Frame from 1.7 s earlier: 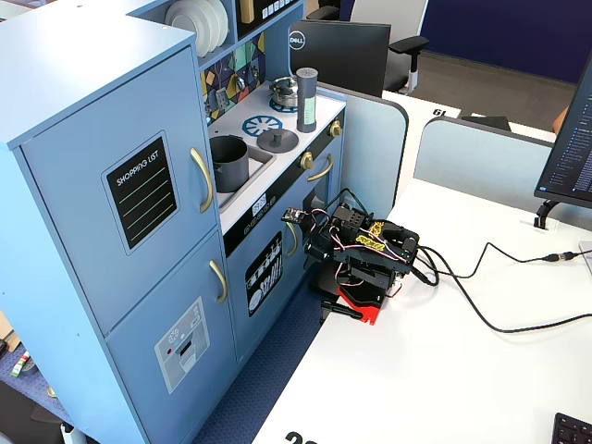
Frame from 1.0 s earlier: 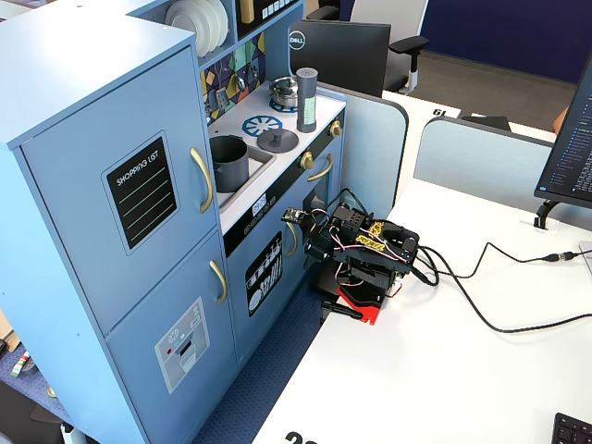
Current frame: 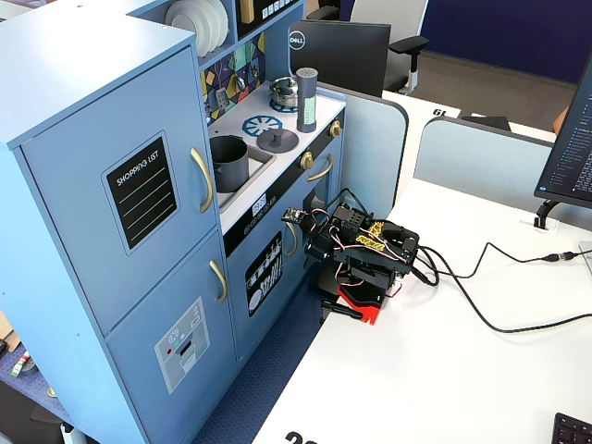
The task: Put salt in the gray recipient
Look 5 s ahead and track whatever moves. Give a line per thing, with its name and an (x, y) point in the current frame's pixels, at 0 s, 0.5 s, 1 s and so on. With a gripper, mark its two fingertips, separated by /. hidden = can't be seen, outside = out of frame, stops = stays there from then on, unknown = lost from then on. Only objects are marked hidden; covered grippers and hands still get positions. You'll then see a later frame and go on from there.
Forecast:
gray cylindrical salt shaker: (306, 100) (306, 100) (306, 100) (306, 100) (306, 100) (306, 100) (298, 90) (276, 85) (232, 116) (224, 121) (224, 122)
black robot gripper: (304, 268)/(307, 265) (305, 230)/(308, 228) (315, 177)/(319, 176) (306, 129)/(323, 129) (290, 111)/(317, 111) (285, 102)/(313, 101) (278, 86)/(304, 89) (260, 76)/(280, 87) (218, 96)/(223, 123) (215, 98)/(211, 126) (216, 101)/(210, 127)

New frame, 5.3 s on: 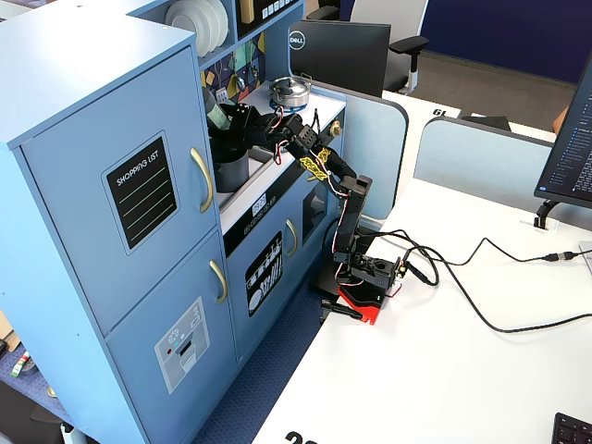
gray cylindrical salt shaker: (224, 122) (218, 124) (216, 117) (250, 104) (293, 89) (309, 87) (306, 93) (304, 98) stops
black robot gripper: (217, 104)/(209, 128) (212, 106)/(203, 129) (204, 95)/(202, 121) (237, 88)/(244, 105) (279, 82)/(296, 87) (295, 84)/(316, 83) (292, 90)/(314, 89) (290, 95)/(312, 94) (289, 99)/(312, 97) (288, 121)/(314, 117) (294, 185)/(309, 181)

